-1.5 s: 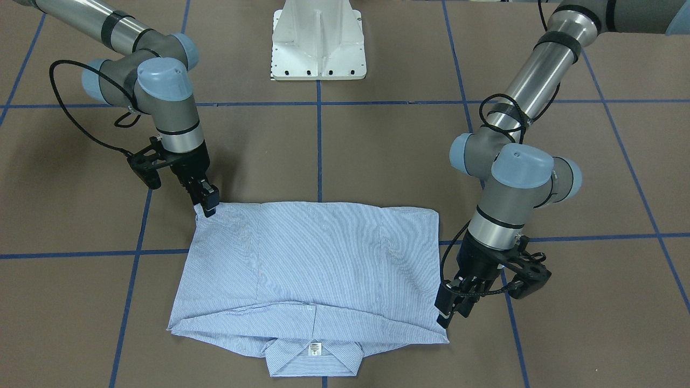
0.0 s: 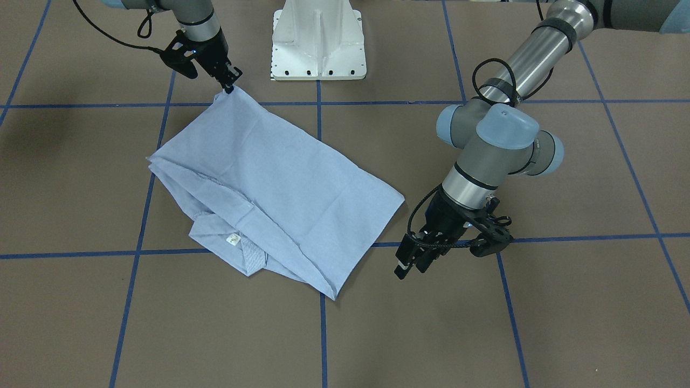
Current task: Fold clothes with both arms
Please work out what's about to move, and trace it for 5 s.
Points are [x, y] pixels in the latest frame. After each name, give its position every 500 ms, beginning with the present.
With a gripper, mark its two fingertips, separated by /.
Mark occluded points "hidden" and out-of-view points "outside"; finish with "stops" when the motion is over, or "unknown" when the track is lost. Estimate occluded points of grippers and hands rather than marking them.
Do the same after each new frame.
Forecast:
light blue striped shirt: [272, 193] [270, 181] [269, 169] [268, 163] [268, 163] [269, 164] [289, 189] [308, 215] [322, 233] stops
robot's left gripper: [418, 271]/[398, 276] [398, 230]/[378, 234] [393, 186]/[372, 192] [384, 172]/[365, 179] [385, 173]/[369, 180] [376, 179]/[376, 179] [391, 222]/[391, 222] [393, 306]/[392, 307] [404, 309]/[385, 316] [426, 274]/[403, 280] [430, 268]/[408, 274]
robot's right gripper: [231, 90]/[230, 90] [240, 55]/[234, 52] [236, 59]/[211, 45] [232, 83]/[208, 68] [234, 87]/[210, 71] [234, 87]/[210, 72] [234, 88]/[210, 72] [239, 91]/[215, 76] [261, 107]/[237, 92] [275, 116]/[247, 105] [277, 129]/[256, 113]

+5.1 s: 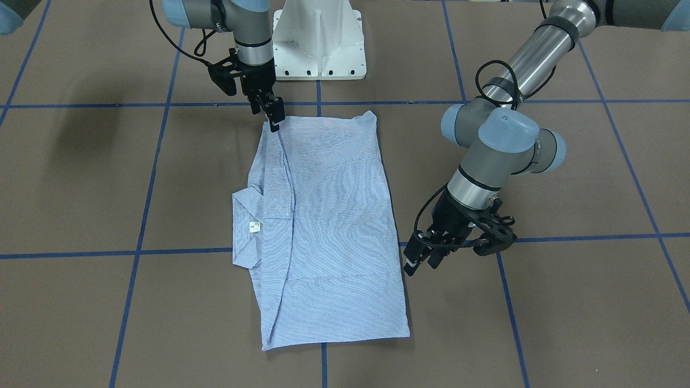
light blue striped shirt: [322, 233] [322, 233] [322, 233] [322, 233] [322, 233] [322, 233] [322, 233] [322, 232] [322, 231] [323, 229] [325, 219]
robot's left gripper: [430, 268]/[408, 274] [427, 266]/[404, 271] [427, 265]/[404, 271] [427, 265]/[404, 271] [427, 265]/[404, 271] [427, 265]/[404, 271] [426, 249]/[404, 254] [403, 172]/[387, 175] [380, 133]/[368, 137] [370, 126]/[365, 128] [368, 122]/[368, 122]
robot's right gripper: [275, 131]/[257, 114] [271, 134]/[261, 118] [273, 134]/[264, 120] [276, 135]/[267, 122] [277, 134]/[268, 121] [274, 128]/[274, 127] [273, 125]/[273, 124] [270, 120]/[269, 119] stops

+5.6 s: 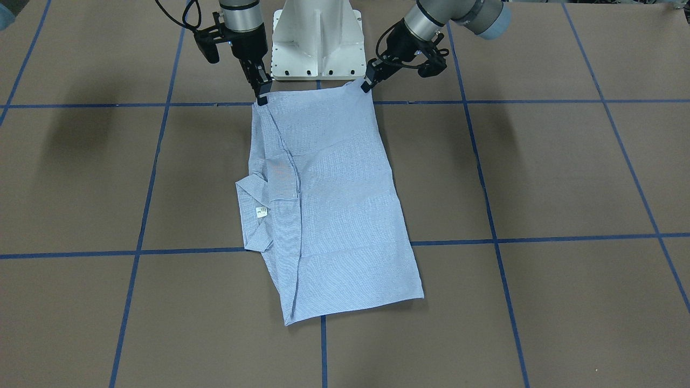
light blue striped shirt: [329, 206] [331, 211] [333, 215] [335, 227] [341, 239] [345, 248] [345, 253] [345, 258] [345, 261] [345, 264] [345, 267]
robot's left gripper: [363, 92]/[363, 92] [360, 88]/[360, 88] [371, 129]/[371, 129] [390, 171]/[389, 171] [407, 211]/[407, 211] [416, 248]/[416, 248] [420, 269]/[420, 269] [423, 291]/[419, 294] [445, 304]/[429, 318] [459, 288]/[443, 298] [454, 276]/[451, 277]
robot's right gripper: [263, 106]/[263, 105] [262, 99]/[261, 98] [260, 133]/[260, 132] [267, 183]/[267, 181] [281, 236]/[281, 235] [291, 267]/[290, 266] [290, 285]/[289, 283] [290, 300]/[285, 293] [298, 327]/[277, 297] [278, 325]/[250, 292] [284, 301]/[253, 272]

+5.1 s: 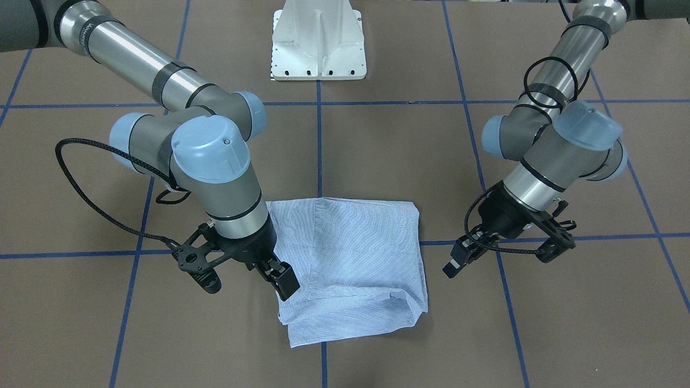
robot's left gripper: [449, 275]/[448, 276] [402, 280]/[402, 281] [380, 295]/[379, 295] [390, 314]/[390, 315] [399, 334]/[399, 334] [375, 325]/[375, 325] [407, 265]/[406, 265] [532, 221]/[509, 211] [668, 191]/[626, 171] outside outside
robot's right gripper: [285, 297]/[254, 269] [239, 290]/[210, 263] [207, 289]/[179, 262] [195, 287]/[168, 260] [195, 286]/[168, 259] [194, 285]/[167, 258] [151, 280]/[124, 255] [55, 264]/[22, 246] outside outside outside

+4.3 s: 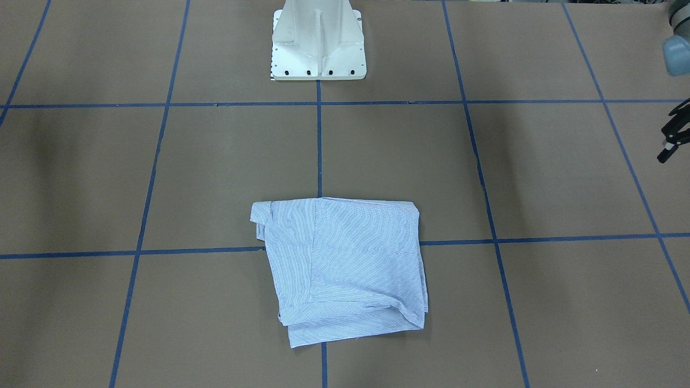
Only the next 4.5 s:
robot's left gripper: outside/[661, 163] outside outside outside outside outside outside stops

